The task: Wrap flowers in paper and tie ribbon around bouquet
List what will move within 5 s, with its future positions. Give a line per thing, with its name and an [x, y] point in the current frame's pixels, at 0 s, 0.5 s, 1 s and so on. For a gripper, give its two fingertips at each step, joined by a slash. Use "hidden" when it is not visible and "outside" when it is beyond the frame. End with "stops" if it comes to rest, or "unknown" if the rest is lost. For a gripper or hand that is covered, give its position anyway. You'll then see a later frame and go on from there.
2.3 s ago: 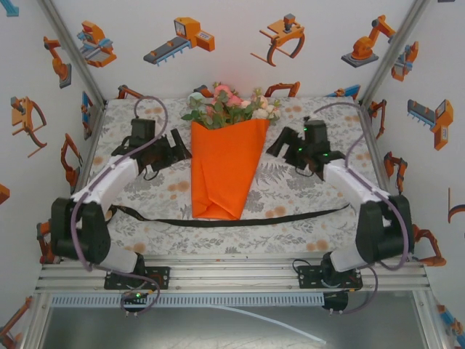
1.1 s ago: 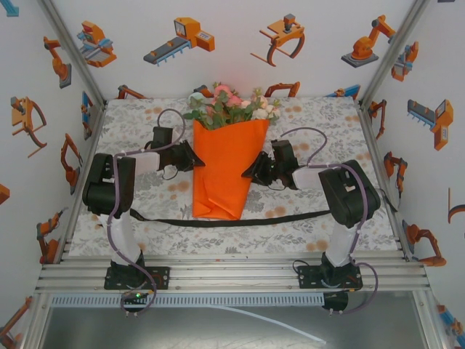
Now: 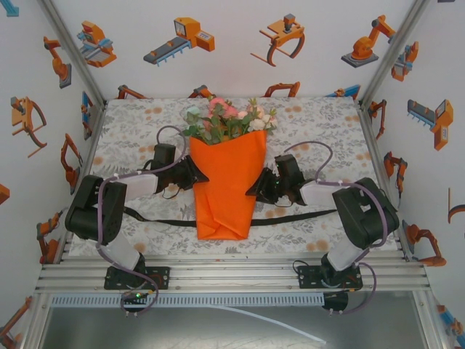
black ribbon: [227, 222] [227, 222] [227, 222] [227, 222] [226, 220] [226, 218] [226, 218] [227, 211] [232, 191] [243, 183] [239, 182]
robot's left gripper: [197, 174]/[203, 170] [179, 170]/[190, 164] [125, 179]/[137, 167] [118, 193]/[135, 175] [100, 218]/[111, 196] [107, 221]/[115, 200] [112, 219]/[117, 208] [118, 186]/[118, 186] [131, 158]/[131, 158] [153, 158]/[153, 158] [132, 159]/[142, 150]
robot's right gripper: [253, 184]/[260, 189] [260, 174]/[271, 181] [356, 174]/[366, 188] [359, 190]/[360, 191] [317, 142]/[317, 142] [303, 145]/[303, 145] [305, 143]/[305, 143] [312, 137]/[312, 137] [332, 111]/[332, 111] [353, 89]/[353, 89] [321, 79]/[321, 79]

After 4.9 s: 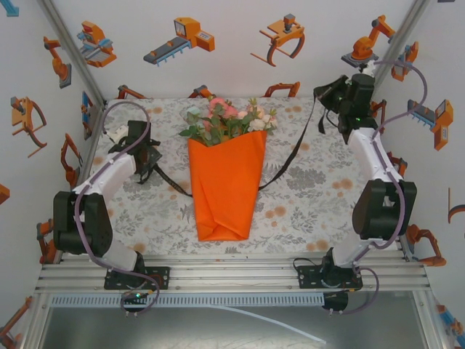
black ribbon: [240, 182] [236, 182] [234, 182] [235, 181] [238, 180] [212, 164] [206, 180] [211, 178] stops
robot's left gripper: [137, 159]/[146, 150] [121, 152]/[130, 145] [133, 157]/[139, 152] [133, 139]/[133, 139] [148, 118]/[148, 118] [147, 120]/[147, 120] [178, 127]/[178, 127] [241, 122]/[244, 122] [219, 133]/[231, 136] [222, 158]/[231, 166] [234, 167]/[243, 177]
robot's right gripper: [328, 81]/[328, 81] [320, 77]/[320, 77] [319, 81]/[319, 81] [327, 84]/[327, 84] [322, 85]/[322, 85] [182, 95]/[189, 96] [215, 107]/[231, 109] [290, 115]/[307, 124] [264, 140]/[279, 145] [255, 147]/[262, 150] [259, 138]/[259, 138]

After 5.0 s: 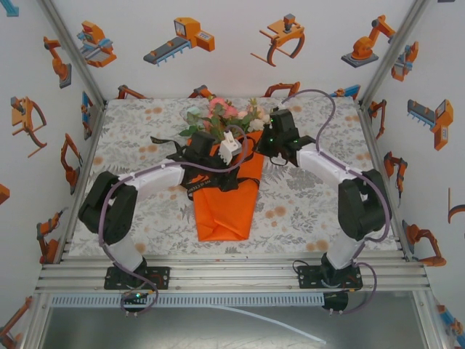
black ribbon: [211, 177] [211, 178] [211, 176] [212, 176] [212, 176] [212, 176] [213, 176] [219, 178] [220, 178] [224, 179] [230, 180]
robot's left gripper: [234, 167]/[242, 177] [242, 176]/[242, 176] [243, 161]/[243, 161] [244, 160]/[244, 160] [245, 159]/[245, 159] [245, 159]/[245, 159] [244, 155]/[245, 155] [205, 137]/[215, 138] [164, 171]/[171, 165] [176, 175]/[177, 173] [150, 176]/[150, 176]
robot's right gripper: [259, 139]/[259, 139] [261, 137]/[261, 137] [247, 162]/[247, 162] [253, 163]/[259, 164] [251, 180]/[262, 184] [255, 182]/[259, 183] [257, 182]/[257, 182] [288, 173]/[288, 173] [284, 176]/[284, 176] [284, 173]/[284, 173] [356, 154]/[356, 154]

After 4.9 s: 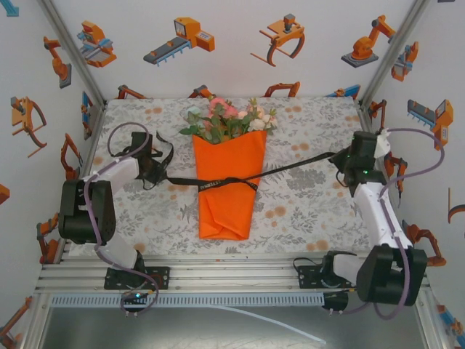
orange-wrapped flower bouquet: [227, 166] [226, 158] [225, 156] [225, 156] [225, 156] [226, 155] [227, 155] [231, 145] [235, 144] [235, 148] [234, 149]
robot's left gripper: [155, 172]/[155, 172] [116, 182]/[116, 182] [136, 169]/[142, 161] [170, 158]/[181, 156] [179, 162]/[192, 161] [157, 175]/[169, 164] [158, 174]/[167, 164] [153, 165]/[153, 165] [132, 174]/[132, 174] [129, 174]/[132, 168] [168, 137]/[182, 144]
robot's right gripper: [349, 151]/[349, 151] [373, 159]/[373, 159] [350, 142]/[356, 155] [285, 168]/[293, 179] [259, 176]/[263, 185] [264, 154]/[264, 154] [257, 150]/[257, 150] [271, 147]/[271, 147] [311, 170]/[311, 170] [309, 171]/[309, 171] [292, 160]/[307, 158]

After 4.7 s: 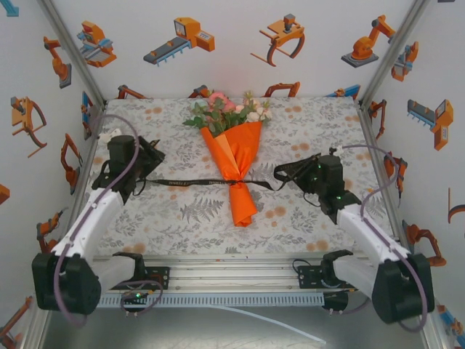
orange-wrapped flower bouquet: [234, 149] [234, 149] [234, 149] [235, 149] [236, 149] [231, 149] [227, 149] [224, 149] stops
black ribbon: [228, 182] [228, 182] [228, 182] [225, 181] [222, 181] [223, 180] [223, 179] [222, 177] [219, 175] stops
robot's left gripper: [141, 154]/[152, 145] [175, 154]/[186, 166] [172, 160]/[185, 175] [193, 165]/[202, 184] [203, 161]/[210, 174] [216, 167]/[218, 170] [197, 141]/[197, 141] [208, 162]/[208, 162] [212, 165]/[212, 165] stops
robot's right gripper: [298, 163]/[303, 169] [278, 169]/[290, 161] [258, 189]/[263, 180] [254, 164]/[254, 164] [253, 162]/[253, 162] [254, 158]/[254, 158] [249, 167]/[249, 167] [230, 161]/[230, 161] [197, 148]/[206, 147] [231, 152]/[241, 150] [234, 171]/[242, 162]

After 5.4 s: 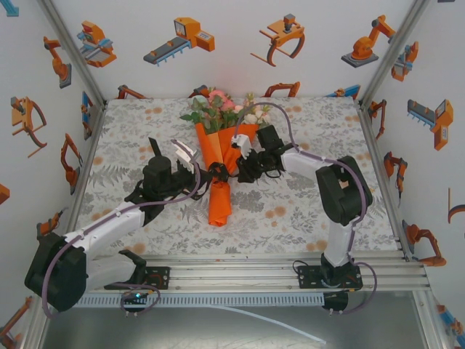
robot's left gripper: [211, 166]/[211, 166] [211, 166]/[211, 166] [211, 166]/[211, 166] [211, 166]/[211, 166] [210, 165]/[210, 165] [214, 155]/[214, 155] [217, 150]/[217, 150] [209, 143]/[218, 148] [188, 158]/[198, 158] [199, 169]/[208, 170] [196, 174]/[205, 174]
robot's right gripper: [234, 172]/[238, 167] [230, 171]/[235, 160] [232, 171]/[232, 171] [228, 156]/[228, 156] [207, 158]/[209, 153] [224, 157]/[229, 150] [215, 156]/[219, 150] [215, 153]/[215, 153] stops

